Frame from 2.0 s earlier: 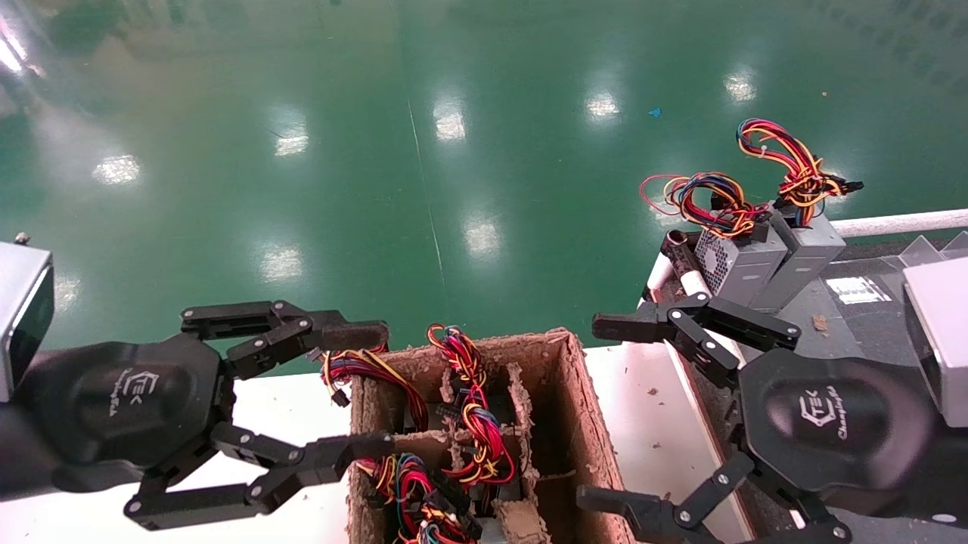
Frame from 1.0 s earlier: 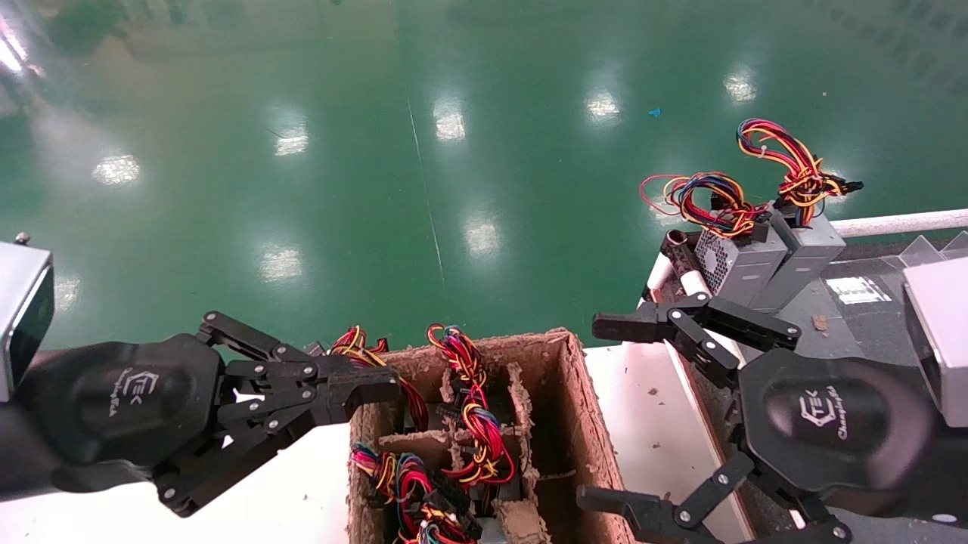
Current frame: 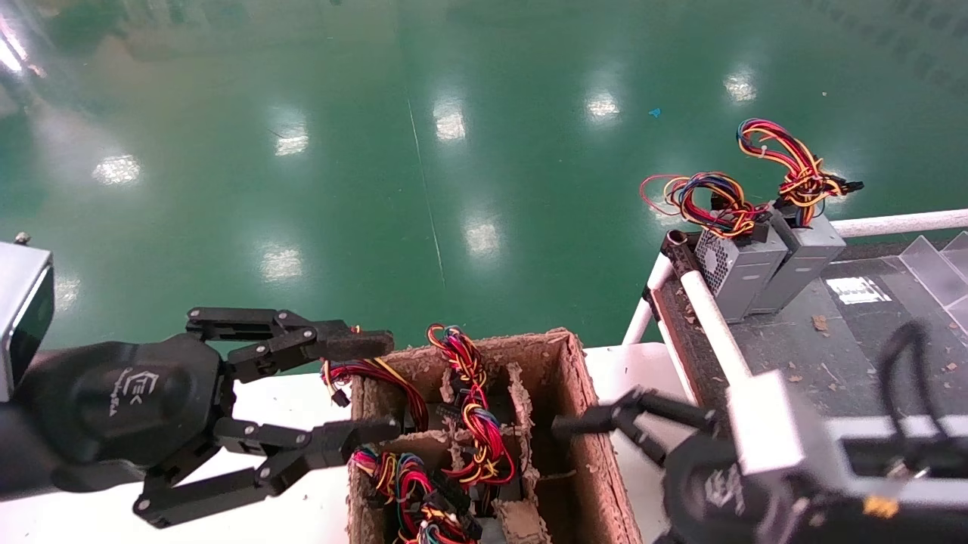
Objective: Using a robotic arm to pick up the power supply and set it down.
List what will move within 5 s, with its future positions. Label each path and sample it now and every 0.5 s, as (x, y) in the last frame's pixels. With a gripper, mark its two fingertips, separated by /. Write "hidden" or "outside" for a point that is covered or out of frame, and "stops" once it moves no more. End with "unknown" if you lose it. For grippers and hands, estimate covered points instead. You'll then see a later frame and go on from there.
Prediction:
gray power supply with colored cables: hidden hidden hidden hidden hidden hidden hidden hidden hidden (614, 370) (719, 318)
robot's left gripper: (398, 408)/(397, 363) (384, 447)/(385, 333) (369, 474)/(372, 317) stops
robot's right gripper: outside/(559, 440) outside outside outside outside outside outside outside (540, 531)/(542, 514) (628, 397)/(630, 382) (743, 277)/(748, 264)

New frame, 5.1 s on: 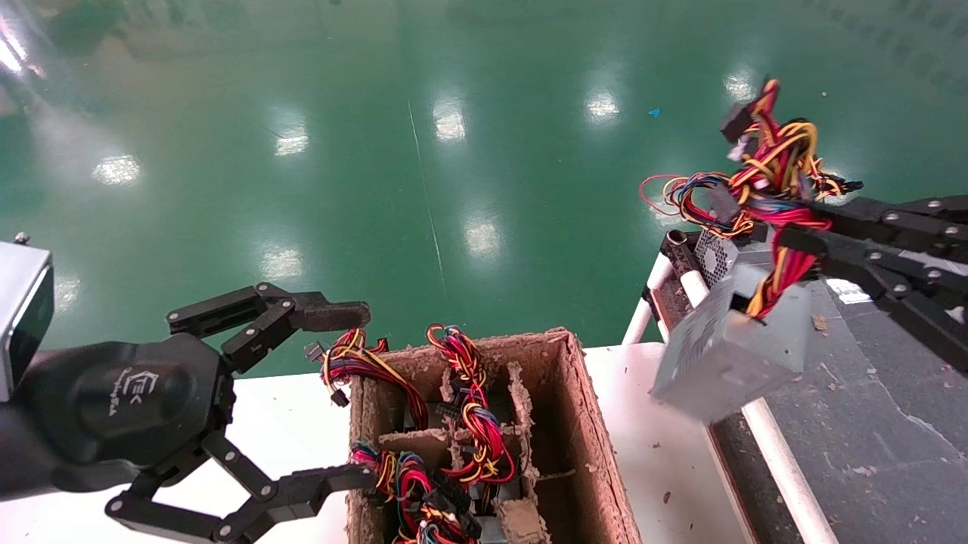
gray power supply with colored cables: (746, 305) (782, 308) (845, 301) (891, 315) (884, 297) (871, 281) (858, 264) (847, 247) (836, 231) (827, 224) (826, 231)
robot's right gripper: (763, 264)/(769, 251) (838, 244)/(845, 233) (900, 237)/(909, 227) (944, 248)/(954, 239) (947, 236)/(957, 228) (917, 212)/(926, 205) (890, 192)/(898, 185) (864, 178)/(871, 172) (842, 162)/(849, 155) (823, 154)/(830, 147) (821, 160)/(828, 153)

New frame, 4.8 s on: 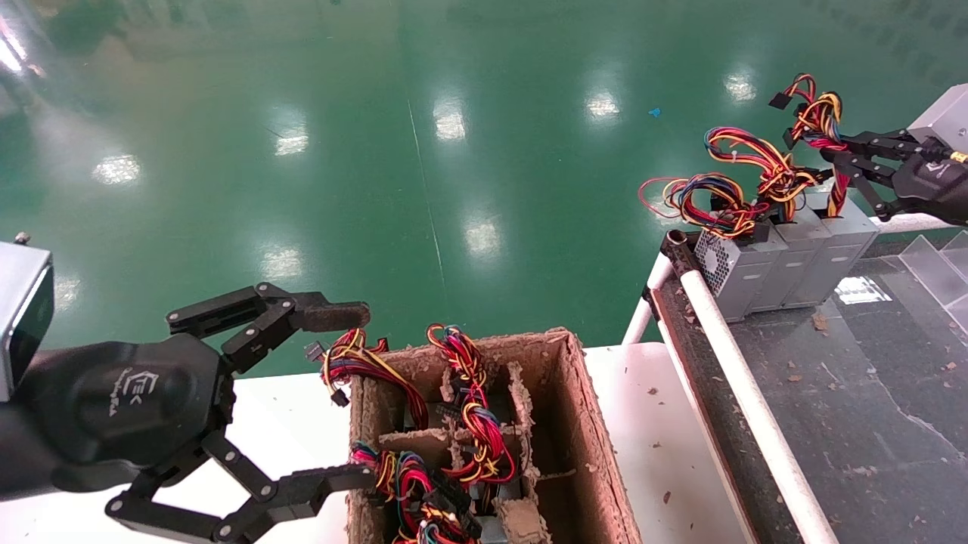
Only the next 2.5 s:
robot's right gripper: (823, 158)/(829, 152) (817, 162)/(827, 152) (812, 141)/(841, 114) (778, 141)/(828, 91) (716, 187)/(764, 123) (654, 265)/(689, 189)

